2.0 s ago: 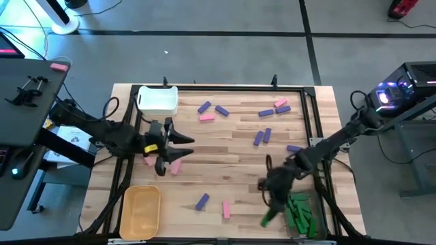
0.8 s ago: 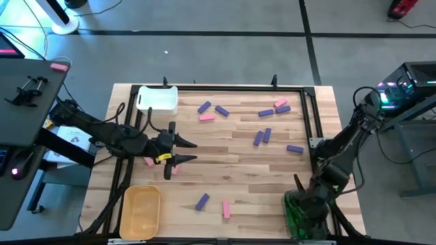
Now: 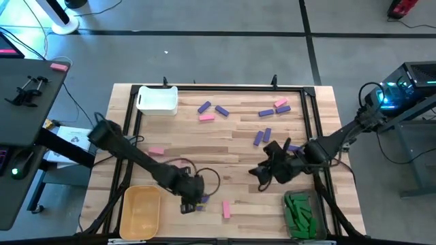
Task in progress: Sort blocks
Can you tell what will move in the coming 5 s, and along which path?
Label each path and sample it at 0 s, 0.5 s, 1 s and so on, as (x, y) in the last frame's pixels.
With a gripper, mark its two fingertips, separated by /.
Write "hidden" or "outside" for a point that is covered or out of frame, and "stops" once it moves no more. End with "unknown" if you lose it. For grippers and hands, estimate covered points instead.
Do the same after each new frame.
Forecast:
robot's left gripper: (192, 190)/(193, 198) (209, 197)/(212, 204) (217, 198)/(220, 204) (218, 196)/(221, 203) (216, 197)/(221, 206) (199, 196)/(206, 203) (199, 197)/(206, 204) (195, 192)/(202, 199) (185, 181)/(192, 189) (189, 187)/(193, 192) (193, 187)/(194, 189)
robot's right gripper: (252, 170)/(258, 165) (257, 173)/(261, 166) (259, 177)/(262, 168) (258, 175)/(261, 166) (258, 174)/(261, 166) (257, 173)/(261, 165) stops

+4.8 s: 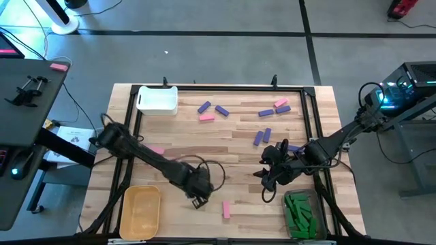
purple block: (295, 149) (295, 149) (295, 149) (295, 149) (295, 149) (295, 149) (295, 149) (295, 152) (283, 150) (245, 126) (218, 111)
robot's left gripper: (195, 187)/(196, 189) (153, 204)/(154, 206) (138, 214)/(141, 220) (164, 193)/(167, 205) (207, 140)/(210, 151) (212, 132)/(215, 139) (214, 127)/(216, 134) (214, 132)/(215, 139) (186, 105)/(182, 114) (190, 118)/(193, 127) (208, 116)/(214, 127)
robot's right gripper: (256, 171)/(259, 163) (255, 171)/(259, 163) (253, 168)/(257, 160) (242, 163)/(247, 157) (265, 143)/(273, 140) (291, 152)/(296, 146) (290, 150)/(295, 144) (288, 155)/(293, 150) (282, 147)/(282, 147) (230, 117)/(230, 117) (221, 103)/(221, 103)

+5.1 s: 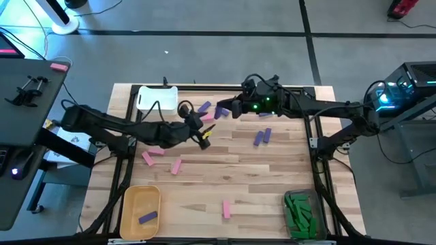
purple block: (218, 112) (214, 113) (212, 114) (202, 122) (165, 173) (139, 214) (139, 220) stops
robot's left gripper: (208, 113)/(215, 124) (210, 105)/(218, 115) (217, 111)/(218, 112) (208, 116)/(209, 118) (158, 193)/(158, 194) (133, 219)/(134, 221) (145, 197)/(149, 204) (172, 131)/(178, 137) (183, 129)/(188, 136) (185, 135)/(190, 142) (186, 136)/(191, 143)
robot's right gripper: (221, 102)/(221, 102) (217, 103)/(217, 103) (215, 105)/(216, 105) (222, 94)/(226, 91) (222, 99)/(227, 95) (221, 99)/(226, 95) (230, 104)/(235, 101) (256, 133)/(263, 132) (267, 127)/(276, 128) (268, 136)/(276, 137) (268, 138)/(275, 140)

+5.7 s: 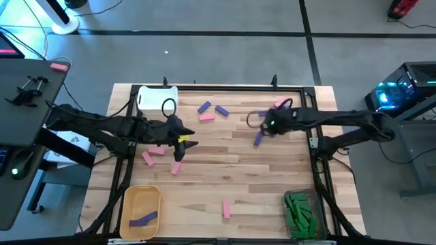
purple block: hidden hidden (235, 155) (236, 160) (236, 163) (234, 166) (225, 165) (189, 161) (151, 192) (149, 198) (146, 204)
robot's left gripper: (195, 133)/(198, 142) (219, 132)/(219, 143) (230, 144)/(228, 156) (235, 155)/(232, 166) (235, 162)/(232, 168) (236, 163)/(234, 168) (226, 166)/(226, 167) (187, 156)/(187, 157) (145, 195)/(144, 196) (137, 199)/(137, 205) (154, 180)/(155, 187)
robot's right gripper: (271, 129)/(271, 129) (234, 136)/(234, 136) (233, 154)/(233, 154) (234, 160)/(234, 160) (235, 162)/(235, 162) (234, 161)/(234, 161) (229, 146)/(229, 146) (229, 140)/(229, 139) (225, 134)/(226, 131) (226, 130)/(227, 127) (227, 128)/(228, 126)

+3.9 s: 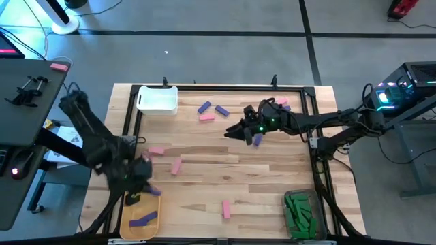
purple block: (152, 191) (149, 197) (147, 203) stops
purple block: (258, 138) (258, 138) (258, 138) (258, 138) (258, 138) (258, 138) (259, 137) hidden hidden hidden (261, 149)
robot's left gripper: (151, 190)/(151, 191) (137, 198)/(138, 203) (147, 192)/(148, 200) (172, 131)/(177, 137) (177, 130)/(182, 137) (180, 130)/(184, 137) (180, 130)/(184, 137) (180, 130)/(184, 137) (180, 131)/(184, 138) (185, 129)/(189, 136) (185, 131)/(189, 138)
robot's right gripper: (225, 134)/(226, 131) (226, 130)/(227, 128) (226, 129)/(227, 127) (249, 125)/(253, 122) (258, 137)/(264, 136) (255, 136)/(261, 136) (257, 130)/(263, 130) (258, 138)/(263, 140) (254, 142)/(259, 141) (260, 148)/(265, 145) (262, 146)/(268, 147)

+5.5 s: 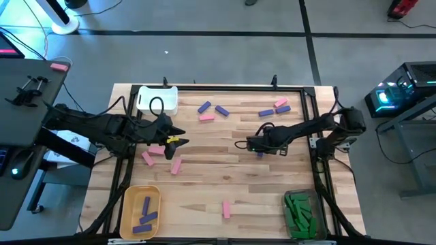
purple block: (260, 150) (260, 150) (233, 145) (230, 155) (230, 158) (224, 160) (191, 160) (172, 161) hidden (151, 205) (152, 202)
robot's left gripper: (186, 132)/(189, 140) (187, 129)/(190, 137) (208, 126)/(208, 137) (226, 144)/(223, 153) (232, 152)/(228, 161) (233, 159)/(233, 160) (208, 149)/(208, 150) (156, 187)/(156, 188) (138, 205)/(139, 209) (142, 197)/(145, 203) (173, 145)/(177, 151)
robot's right gripper: (260, 148)/(266, 149) (261, 150)/(264, 151) (233, 145)/(233, 145) (228, 155)/(228, 155) (228, 156)/(228, 156) (228, 156)/(228, 156) (236, 139)/(236, 137) (226, 138)/(228, 134) (218, 136)/(220, 132) (219, 123)/(221, 120) (222, 110)/(227, 105)

